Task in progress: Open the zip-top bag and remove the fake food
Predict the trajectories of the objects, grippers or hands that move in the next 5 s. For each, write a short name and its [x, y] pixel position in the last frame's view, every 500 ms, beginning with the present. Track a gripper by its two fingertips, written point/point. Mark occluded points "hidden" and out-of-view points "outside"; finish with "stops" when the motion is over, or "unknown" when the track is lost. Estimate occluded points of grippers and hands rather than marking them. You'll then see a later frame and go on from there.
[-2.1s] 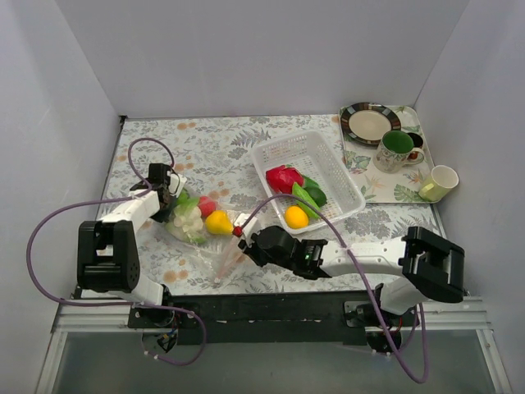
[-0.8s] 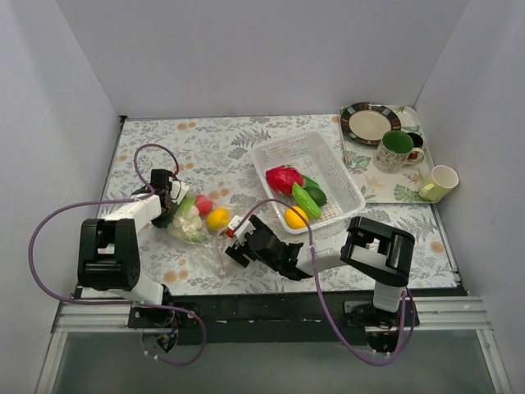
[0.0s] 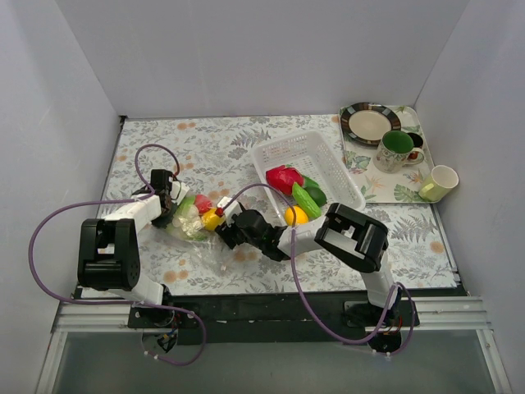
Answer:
clear zip-top bag: [197, 230] [196, 230] [200, 228] [204, 219] [200, 218] [202, 202] [205, 209] [199, 215] [191, 210] [183, 208] [181, 208]
yellow lemon: [212, 219] [211, 222] [234, 228] [286, 202] hidden [328, 209] [334, 207] [335, 206] hidden [307, 199] hidden
red tomato: [202, 204] [200, 205] [202, 206] [213, 205] [204, 202] [213, 191] [219, 194] [221, 200] [222, 203] [225, 202] [232, 198]
white cauliflower with leaves: [186, 222] [184, 222] [186, 219] [193, 209] [189, 212] [209, 208] [216, 212] [204, 218] [191, 214] [182, 212] [178, 212]
round green fruit: [182, 205] [181, 205] [183, 203] [194, 185] [186, 184] [194, 183] [194, 196] [190, 204] [191, 196] [184, 193] [184, 193]
white plastic basket: [307, 181] [307, 181] [307, 181] [307, 181] [307, 181] [307, 181] [307, 181] [307, 181] [291, 181] [284, 175] [291, 178]
red dragon fruit: [284, 178] [284, 178] [284, 178] [284, 178] [284, 178] [284, 178] [284, 178] [285, 179] [273, 175] [267, 171] [277, 174]
round orange fruit: [296, 217] [296, 217] [296, 217] [296, 217] [296, 217] [296, 217] [296, 217] hidden [263, 212] [265, 208] [277, 212]
light green cucumber: [306, 200] [306, 200] [306, 200] hidden [306, 200] [306, 200] hidden [306, 199] [286, 196] [282, 190] hidden
dark green avocado: [315, 195] [315, 195] [315, 195] hidden hidden hidden hidden [315, 195] [298, 188] [295, 186] [310, 184]
robot's left gripper: [153, 223]/[154, 224] [152, 224]/[153, 224] [152, 223]/[153, 224] [161, 181]/[162, 181] [171, 174]/[172, 174] [182, 147]/[183, 148] [181, 201]/[183, 201] [153, 240]/[155, 241] [143, 220]/[144, 221] [133, 210]/[134, 211] [132, 214]/[133, 215]
robot's right gripper: [220, 233]/[232, 219] [219, 230]/[219, 230] [237, 243]/[241, 239] [283, 229]/[288, 225] [326, 199]/[333, 198] [310, 196]/[337, 192] [295, 200]/[323, 192] [269, 217]/[292, 202] [237, 212]/[256, 195] [234, 204]/[254, 189] [256, 208]/[277, 194]

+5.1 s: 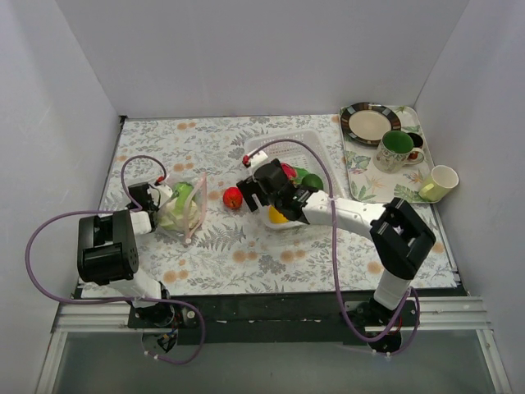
clear zip-top bag: [181, 208] [182, 208] [182, 208] [182, 208] [188, 213] stops
red tomato: [233, 198] [233, 201] hidden hidden hidden hidden [312, 191] stops
white cauliflower with leaves: [178, 213] [179, 213] [179, 213] [179, 213] [188, 219] stops
round green fruit: [184, 193] [184, 194] [184, 194] [185, 194] [190, 200] [194, 201] [195, 201] [196, 198] stops
robot's left gripper: [132, 214]/[133, 215] [133, 215]/[134, 216] [134, 217]/[135, 217] [135, 218]/[136, 219] [140, 223]/[141, 224] [143, 226]/[144, 227] [144, 225]/[145, 226] [144, 224]/[145, 225] stops
robot's right gripper: [250, 196]/[271, 182] [221, 190]/[243, 173] [225, 207]/[244, 192] [226, 210]/[238, 200] [234, 185]/[249, 175] [293, 195]/[317, 189] [247, 204]/[271, 187] [214, 227]/[229, 204] [200, 231]/[211, 209] [215, 226]/[225, 205] [205, 227]/[214, 206]

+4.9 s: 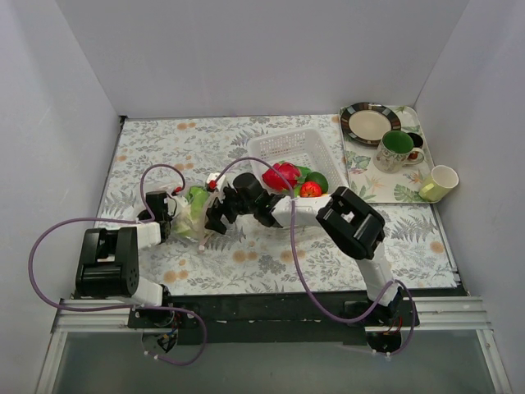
clear zip-top bag: [187, 215] [187, 216] [198, 225] [203, 227] [204, 227] [204, 227] [200, 226] [198, 226] [192, 221] [194, 223] [205, 224]
white cauliflower with leaves: [190, 218] [192, 220] [219, 226] [276, 183] hidden [315, 158] stops
round green fruit: [197, 196] [201, 199] [205, 211] [208, 216] [208, 216] [208, 216] [209, 214] [210, 213] hidden hidden [242, 210]
robot's left gripper: [144, 221]/[145, 222] [148, 223]/[149, 224] [146, 226]/[147, 227] [145, 231]/[146, 232] [146, 235]/[146, 236] [145, 234]/[146, 235] [145, 230]/[145, 232] [144, 230]/[145, 231] [145, 230]/[146, 231] [145, 231]/[146, 232] [154, 227]/[155, 228]
robot's right gripper: [206, 225]/[215, 205] [199, 231]/[204, 219] [226, 233]/[228, 230] [281, 191]/[287, 188] [299, 177]/[326, 171] [253, 223]/[265, 208] [224, 231]/[233, 216] [209, 235]/[222, 213] [200, 223]/[213, 202] [211, 229]/[224, 210] [246, 197]/[264, 180]

